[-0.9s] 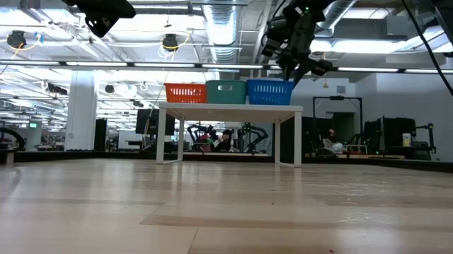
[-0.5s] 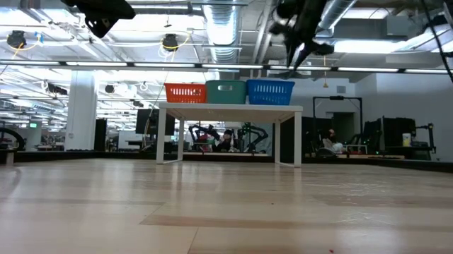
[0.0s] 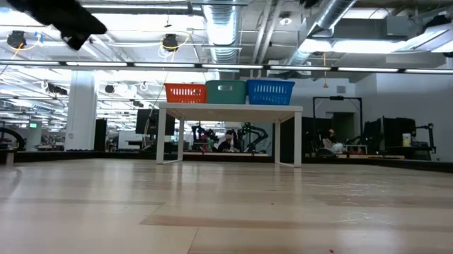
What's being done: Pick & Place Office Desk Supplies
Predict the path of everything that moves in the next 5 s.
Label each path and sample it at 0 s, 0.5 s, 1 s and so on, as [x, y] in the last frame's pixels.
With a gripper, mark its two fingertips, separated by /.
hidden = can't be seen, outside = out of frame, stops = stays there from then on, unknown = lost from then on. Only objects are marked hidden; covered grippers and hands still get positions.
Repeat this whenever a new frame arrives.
robot's left gripper: [107, 31]/[106, 30] [99, 7]/[99, 7] [107, 17]/[107, 17] [102, 31]/[102, 30] [106, 41]/[106, 41] stops
robot's right gripper: [300, 7]/[304, 11] outside/[315, 2] outside outside outside [312, 35]/[306, 43] [248, 44]/[243, 50] [267, 77]/[263, 81] [316, 81]/[311, 85] [339, 88]/[333, 91] [352, 83]/[346, 86]

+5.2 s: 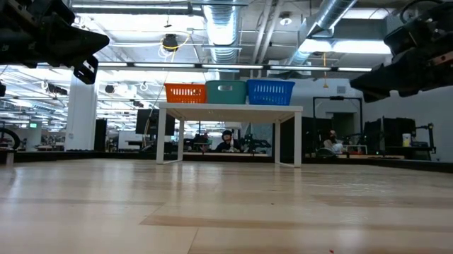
robot's right gripper: [356, 82]/[350, 85] [364, 68]/[358, 71] [366, 53]/[360, 58] stops

